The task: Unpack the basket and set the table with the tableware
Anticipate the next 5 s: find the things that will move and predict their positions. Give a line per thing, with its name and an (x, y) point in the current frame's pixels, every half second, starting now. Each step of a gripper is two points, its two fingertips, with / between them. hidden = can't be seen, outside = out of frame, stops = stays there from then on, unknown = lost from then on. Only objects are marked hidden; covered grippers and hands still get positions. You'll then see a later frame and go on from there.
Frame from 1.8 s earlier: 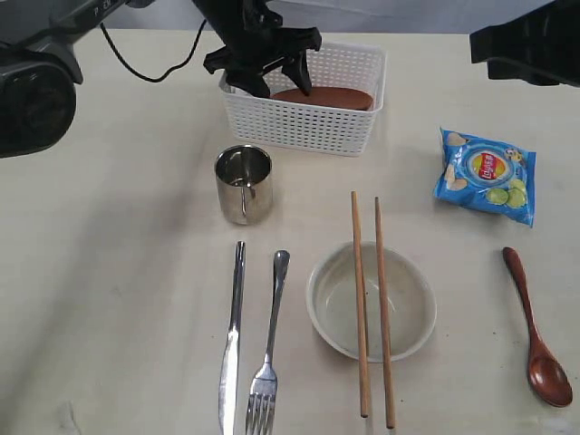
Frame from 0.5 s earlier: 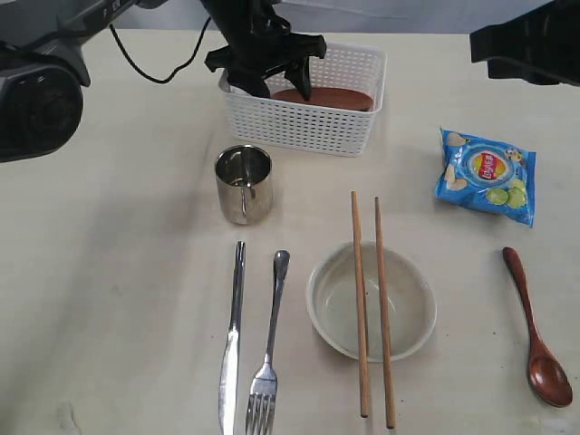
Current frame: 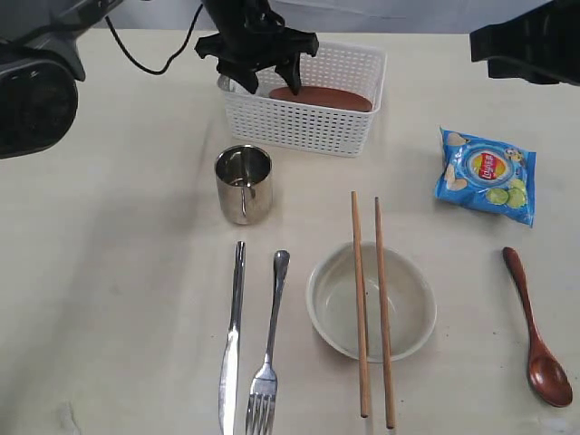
white plastic basket: (304, 98) (304, 98) (313, 100) (324, 103) (324, 103) (323, 103) (335, 106) (347, 112) (352, 114) stops
brown wooden plate: (321, 101) (320, 101) (330, 105) (342, 110) (341, 110) (338, 110) (349, 105) (354, 92) (361, 79) (365, 58) (375, 43)
robot's left gripper: (261, 93)/(301, 94) (270, 103)/(310, 104) (287, 107)/(306, 106) (292, 86)/(292, 86) (273, 91)/(313, 91) (284, 110)/(322, 108) (306, 104)/(308, 103) (311, 64)/(313, 63) (317, 45)/(319, 43) (321, 27)/(324, 26) (330, 20)/(332, 19)
robot's right gripper: (495, 67)/(495, 67) (495, 66)/(495, 66) (496, 64)/(496, 64) (496, 64)/(496, 64) (496, 64)/(496, 64) (496, 64)/(496, 64) (496, 62)/(496, 62) (494, 77)/(494, 77) (461, 151)/(482, 152) (442, 104)/(464, 118) (407, 37)/(417, 87)

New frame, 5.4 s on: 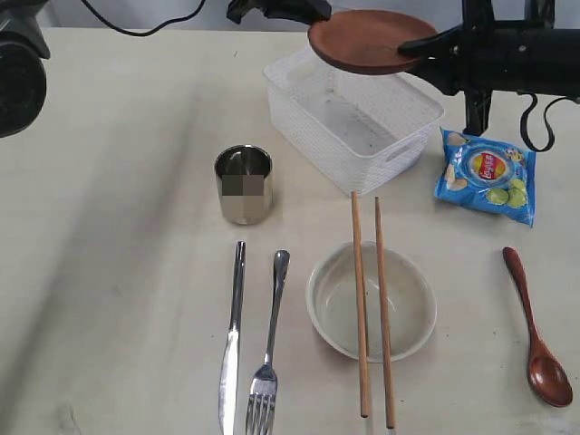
white plastic basket: (352, 114) (352, 114) (352, 114) (352, 114) (350, 111) (335, 89) (323, 71) stops
brown wooden plate: (373, 42) (444, 11) (447, 7) (449, 5) (451, 3) (454, 1) (455, 1) (461, 11) (477, 62) (445, 114) (416, 149)
robot's left gripper: (328, 23)/(334, 18) outside (274, 39)/(303, 56) (270, 71)/(295, 92) (280, 78)/(282, 79) (263, 58)/(264, 58) (254, 60)/(255, 60) (239, 59)/(271, 57) outside outside outside
robot's right gripper: (400, 50)/(402, 65) (470, 25)/(470, 40) (491, 6)/(492, 21) (490, 6)/(492, 21) (492, 0)/(493, 15) outside/(495, 13) outside/(496, 12) outside/(498, 11) (524, 73)/(533, 84) (492, 128)/(503, 135) (440, 139)/(450, 145)

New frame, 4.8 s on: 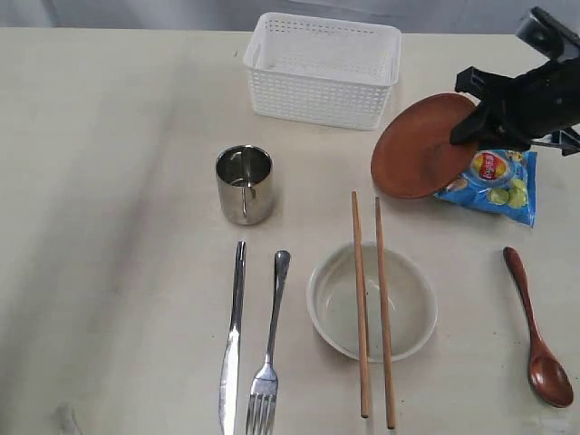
brown wooden plate: (426, 146) (403, 154) (386, 160) (383, 164) (381, 171) (371, 178) stops
robot's right gripper: (452, 139)/(462, 144) (432, 146)/(442, 152) (410, 157)/(420, 163) (409, 158)/(419, 164) (410, 163)/(433, 176) (416, 129)/(440, 142) (528, 145)/(571, 159) (533, 185)/(567, 196) (533, 198)/(545, 203) (522, 152)/(556, 166) (494, 170)/(498, 172)

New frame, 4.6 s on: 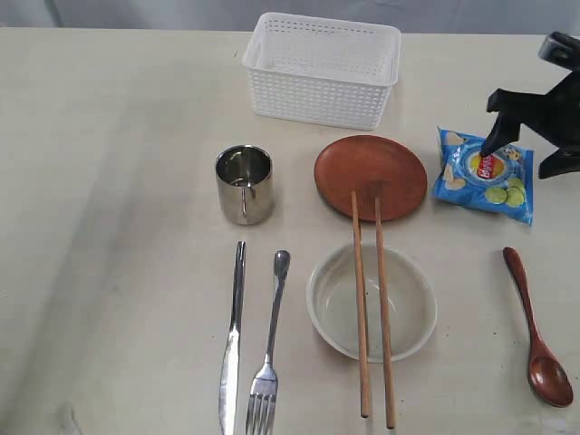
blue chip bag: (485, 175) (492, 169) (467, 149) (403, 138) (374, 159) (374, 165) (375, 165) stops
robot's right gripper: (486, 155)/(540, 175) (496, 169)/(497, 170) (496, 143)/(496, 143) (416, 142)/(416, 142) (383, 156)/(383, 156) (369, 152)/(396, 161) (377, 123)/(401, 130) (390, 105)/(390, 105) (385, 149)/(385, 149) (387, 153)/(387, 153) (437, 114)/(437, 114)

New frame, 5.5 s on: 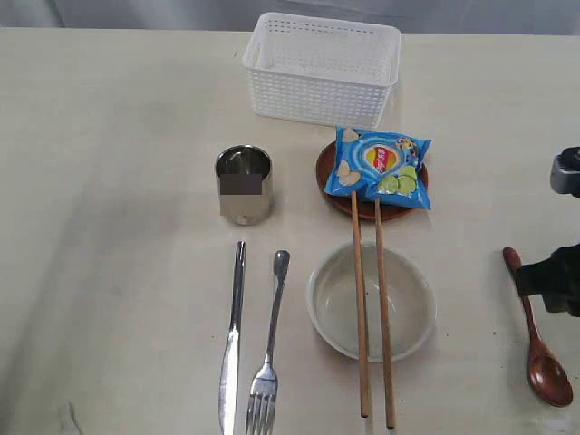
dark wooden spoon: (536, 334) (536, 334) (517, 333) (489, 329) (464, 316) stops
robot's right gripper: (549, 303)/outside (510, 315)/(549, 313) (517, 312)/(527, 312) (475, 310)/(485, 311) (451, 297)/(460, 297) (438, 296)/(472, 297) (441, 288)/(479, 289) (494, 240)/(494, 240) (556, 194)/(556, 194) (565, 190)/(565, 190) outside

